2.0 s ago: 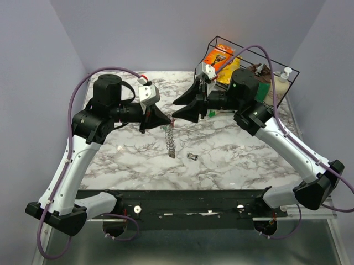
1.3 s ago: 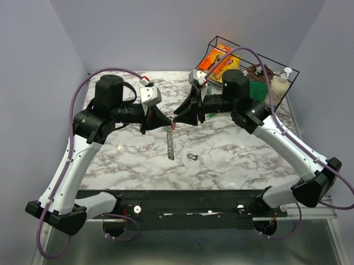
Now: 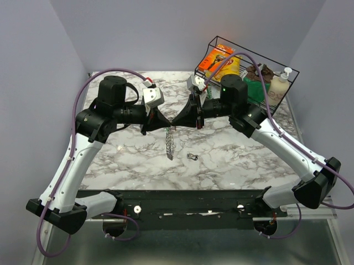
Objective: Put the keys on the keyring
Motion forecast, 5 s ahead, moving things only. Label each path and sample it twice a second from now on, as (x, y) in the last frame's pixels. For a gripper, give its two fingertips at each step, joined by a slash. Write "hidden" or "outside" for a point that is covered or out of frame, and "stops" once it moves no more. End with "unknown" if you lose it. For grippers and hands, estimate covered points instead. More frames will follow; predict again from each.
large metal keyring with wire loops: (170, 139) (172, 139) (174, 139) (171, 137) (172, 138) (170, 136) (171, 134) (173, 134) (174, 137) (177, 139) (180, 141)
key with red tag: (174, 127) (179, 129) (186, 128) (183, 127) (182, 127) (178, 125) (177, 122) (180, 120) (176, 123) (171, 128) (171, 129)
key with green tag: (167, 129) hidden hidden hidden (180, 128) hidden hidden hidden (168, 127) (163, 131) (165, 134)
robot's left gripper: (171, 124)/(171, 124) (168, 112)/(172, 124) (169, 107)/(171, 118) (170, 110)/(171, 117) (171, 111)/(172, 117) (172, 114)/(172, 120) (173, 118)/(173, 118) (172, 116)/(172, 116) (172, 117)/(172, 117) (175, 124)/(175, 124) (175, 124)/(175, 124)
robot's right gripper: (171, 123)/(171, 123) (174, 123)/(174, 123) (181, 122)/(181, 122) (177, 120)/(177, 120) (176, 119)/(176, 119) (175, 118)/(175, 118) (174, 117)/(174, 117) (179, 127)/(177, 110) (178, 118)/(177, 100) (175, 124)/(174, 113) (175, 123)/(175, 123)

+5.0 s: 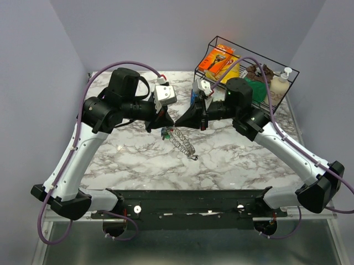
large metal keyring with wire loops: (180, 141) (177, 138) (176, 137) (177, 136) (179, 133) (179, 132) (179, 134) (178, 132) (173, 134) stops
key with red tag: (170, 130) (176, 125) (187, 127) (185, 125) (181, 122) (182, 121) (187, 123) (181, 119) (175, 123) (173, 121) (170, 122)
key with green tag: (165, 135) (172, 128) (183, 128) (181, 128) hidden hidden hidden hidden (168, 126) (169, 126) (165, 127)
robot's left gripper: (175, 124)/(175, 124) (173, 116)/(175, 123) (171, 107)/(174, 118) (175, 111)/(175, 119) (177, 113)/(177, 120) (180, 115)/(180, 119) (180, 117)/(180, 117) (179, 114)/(179, 114) (172, 119)/(172, 119) (171, 120)/(171, 120) (168, 121)/(168, 121)
robot's right gripper: (175, 123)/(175, 123) (176, 123)/(176, 123) (180, 118)/(180, 118) (181, 116)/(181, 116) (180, 116)/(180, 116) (180, 116)/(180, 116) (180, 115)/(180, 115) (181, 121)/(181, 108) (187, 123)/(193, 108) (188, 144)/(199, 138) (182, 147)/(190, 144)

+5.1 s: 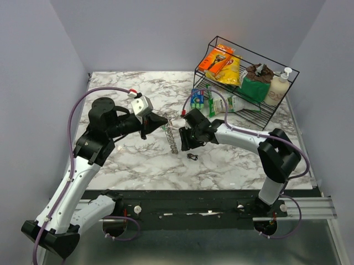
large metal keyring with wire loops: (170, 134) (171, 136) (169, 134) (169, 134) (170, 136) (170, 139) stops
key with black tag: (192, 157) (192, 157) (191, 159) (191, 154) (191, 142) (188, 132) (181, 131) (175, 132) (172, 131) stops
key with green tag: (164, 128) (163, 130) (164, 127) (163, 128) (163, 130) (164, 132) (166, 133) (166, 135) (167, 133) hidden hidden
robot's left gripper: (168, 120)/(168, 120) (168, 121)/(168, 121) (167, 122)/(167, 122) (167, 121)/(167, 121) (166, 122)/(166, 122) (167, 125)/(167, 125) (168, 127)/(168, 127) stops
robot's right gripper: (183, 149)/(190, 147) (185, 152)/(192, 150) (188, 153)/(188, 153) (188, 150)/(188, 150) (188, 137)/(188, 137) (187, 125)/(187, 125) (184, 127)/(184, 127) (176, 127)/(176, 127) (172, 127)/(172, 127) (172, 124)/(172, 124) (173, 122)/(173, 122)

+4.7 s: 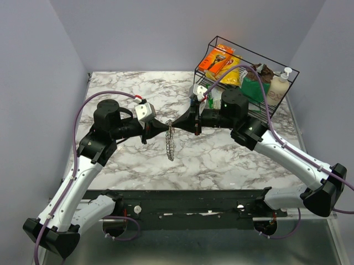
key with black tag: (172, 130) (171, 129) (171, 129) (170, 128) (173, 131) (176, 135) stops
key with red tag: (170, 129) (170, 128) (169, 127) (169, 127) (173, 128) (179, 129) (178, 131) (178, 132) (178, 132) (179, 133) hidden
robot's right gripper: (172, 123)/(172, 123) (173, 122)/(173, 122) (175, 122)/(175, 122) (173, 123)/(173, 123) (178, 134)/(183, 117) (176, 134)/(176, 118) (173, 133)/(173, 125) (173, 128)/(173, 128) (174, 131)/(174, 122) (174, 126)/(174, 126) (175, 128)/(175, 128)

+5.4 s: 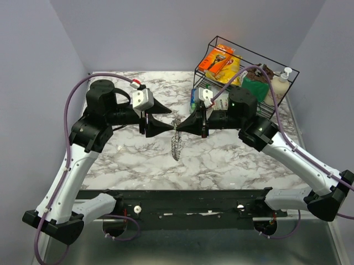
large metal keyring with wire loops: (176, 140) (175, 148) (178, 149) (178, 147) (177, 150) (178, 148) (181, 142) (183, 140) (184, 137) (180, 135) (180, 137)
key with black tag: (178, 134) (178, 138) (180, 141) (180, 142) (179, 141) (181, 139) (182, 132) (182, 131) (183, 130) (185, 130) (186, 131)
key with green tag: hidden hidden (174, 139) hidden (176, 139) (175, 138) (173, 134) (170, 134) (165, 136) (161, 137) (164, 138)
robot's left gripper: (172, 112)/(174, 127) (175, 121)/(176, 131) (176, 126)/(177, 132) (176, 127)/(177, 133) (177, 132)/(177, 134) (178, 134)/(178, 134) (179, 129)/(179, 129) (182, 124)/(182, 124) stops
robot's right gripper: (176, 128)/(176, 128) (176, 133)/(176, 133) (177, 136)/(177, 136) (177, 136)/(177, 136) (177, 135)/(177, 135) (178, 134)/(178, 134) (184, 129)/(186, 119) (186, 128)/(187, 117) (187, 123)/(187, 122) (187, 123)/(187, 122) (187, 130)/(188, 117)

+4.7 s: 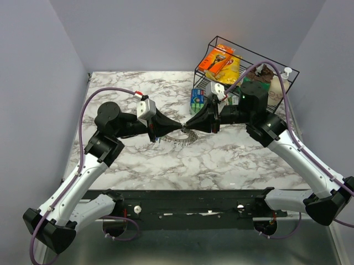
large metal keyring with wire loops: (179, 134) (181, 139) (184, 144) (186, 148) (181, 141) (179, 138) (181, 140) (183, 141) (185, 143) (186, 144) (188, 144)
key with black tag: (185, 130) (186, 132) (187, 134) (188, 136) (188, 136) (188, 137) (189, 136) (189, 138) (189, 140) (187, 141) (187, 140)
key with green tag: (160, 138) (166, 138) (172, 138) (179, 138) hidden hidden hidden hidden hidden hidden hidden
robot's left gripper: (183, 125)/(183, 125) (183, 126)/(183, 126) (186, 131)/(186, 131) (186, 131)/(186, 131) (186, 130)/(186, 130) (186, 128)/(186, 128) (184, 118)/(183, 134) (181, 115)/(182, 129) (182, 123)/(183, 134) (187, 132)/(187, 132) (188, 131)/(188, 131)
robot's right gripper: (186, 125)/(186, 123) (190, 131)/(190, 115) (192, 130)/(192, 116) (191, 132)/(189, 120) (189, 129)/(188, 126) (188, 128)/(188, 128) (187, 127)/(187, 127) (186, 127)/(186, 127) (187, 132)/(187, 132) (187, 131)/(187, 131) (187, 132)/(187, 128)

